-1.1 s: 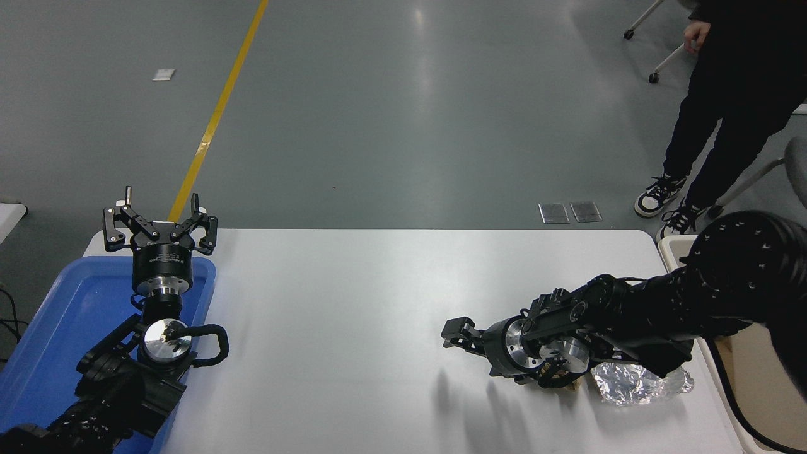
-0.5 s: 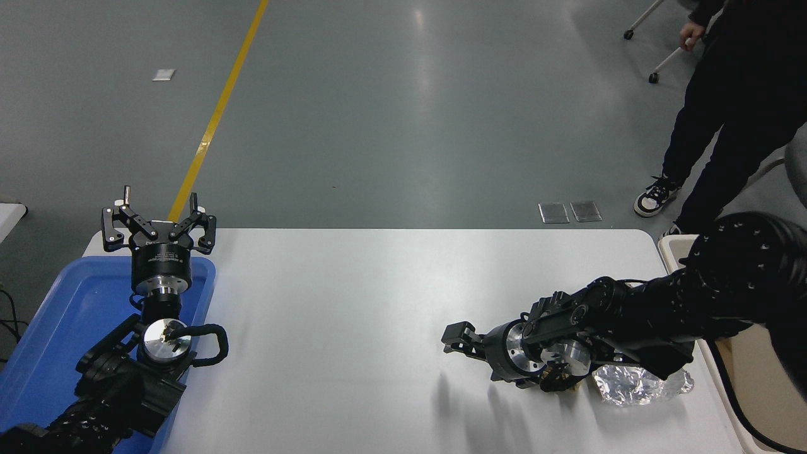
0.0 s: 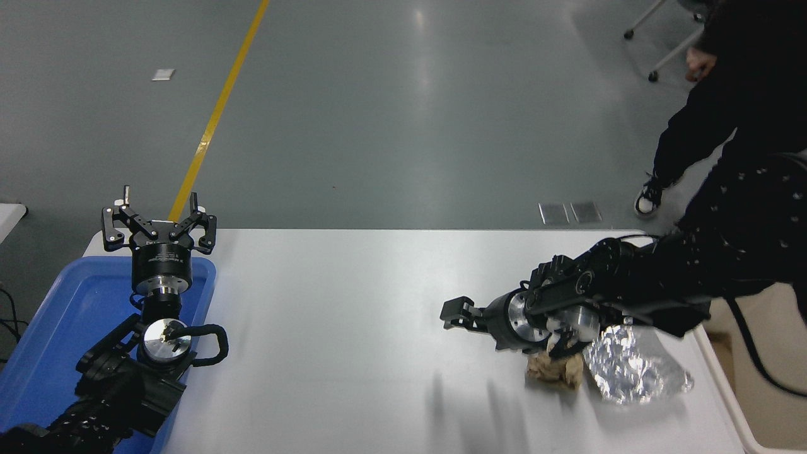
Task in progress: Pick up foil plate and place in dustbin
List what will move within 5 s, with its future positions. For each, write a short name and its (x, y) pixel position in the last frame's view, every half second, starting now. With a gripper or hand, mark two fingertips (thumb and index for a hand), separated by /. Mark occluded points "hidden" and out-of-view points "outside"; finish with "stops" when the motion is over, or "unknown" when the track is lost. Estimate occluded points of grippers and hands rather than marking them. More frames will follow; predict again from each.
silver foil plate: (622, 344) (622, 344) (622, 344) (622, 344) (622, 344) (622, 344) (622, 344) (619, 343) (656, 305) (722, 239) (771, 175)
human hand on the left: (697, 76)/(690, 77) outside (641, 113)/(634, 117) (626, 97)/(623, 103) (634, 107)/(632, 112) (637, 127)/(637, 135) (690, 151)/(687, 156) (680, 140)/(675, 145) stops
human hand on the right: outside outside outside (723, 154)/(716, 165) (738, 175)/(736, 190) outside outside outside outside outside outside
robot's right gripper: (449, 316)/(500, 333) (525, 227)/(586, 243) (655, 195)/(729, 204) (692, 222)/(762, 220) (676, 284)/(734, 281) (639, 313)/(691, 316) (640, 325)/(663, 328) (649, 330)/(649, 330) (670, 312)/(670, 312) (775, 224)/(775, 224) outside

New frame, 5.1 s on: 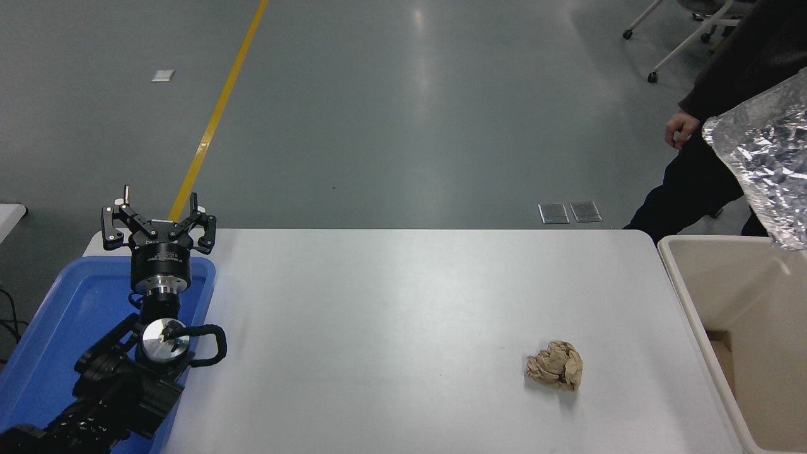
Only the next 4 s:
silver foil plate: (782, 159) hidden (799, 135) (794, 329) (791, 334) (777, 341) (728, 372) hidden hidden
human hand on the left: (678, 141)/(673, 146) (678, 144)/(675, 150) (690, 144)/(687, 150) (662, 134)/(659, 139) (682, 123)/(679, 129) (657, 89)/(656, 95) stops
robot's right gripper: outside outside outside outside outside outside outside (779, 265)/outside (666, 264)/(734, 279)

